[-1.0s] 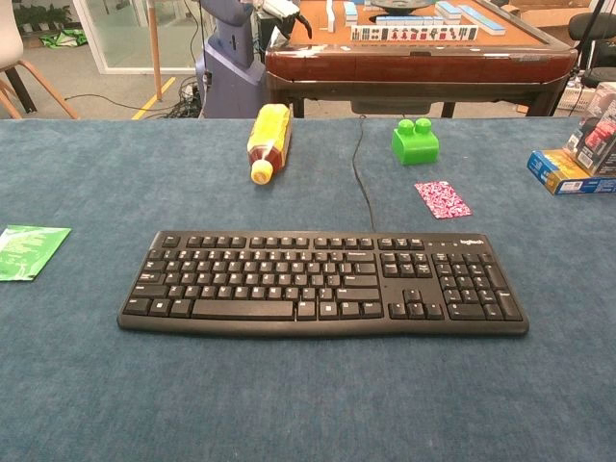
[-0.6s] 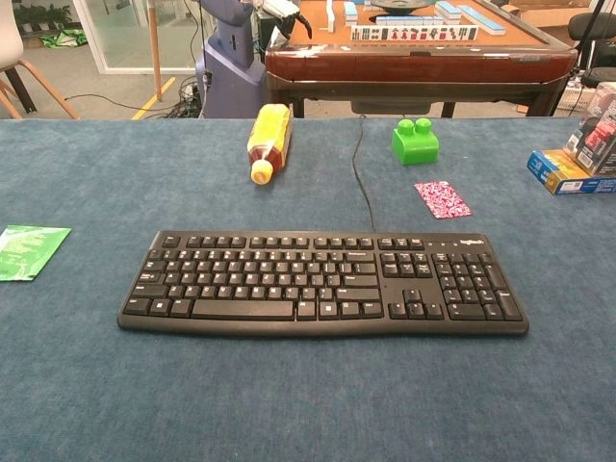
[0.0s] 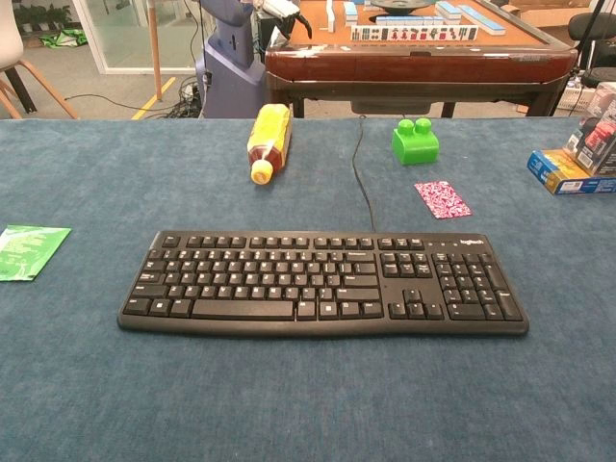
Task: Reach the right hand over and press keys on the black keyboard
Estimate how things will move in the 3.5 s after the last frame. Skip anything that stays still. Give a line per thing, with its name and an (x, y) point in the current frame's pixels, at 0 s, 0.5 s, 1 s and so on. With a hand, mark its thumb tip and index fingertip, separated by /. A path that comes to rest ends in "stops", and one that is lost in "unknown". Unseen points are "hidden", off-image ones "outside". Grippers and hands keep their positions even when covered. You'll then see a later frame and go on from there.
right robot hand: outside (546, 213)/(508, 217) (439, 221)/(414, 227) (387, 235)/(366, 241) (369, 248)/(350, 256) (375, 254)/(356, 262) (384, 257)/(365, 265) (383, 261)/(365, 269)

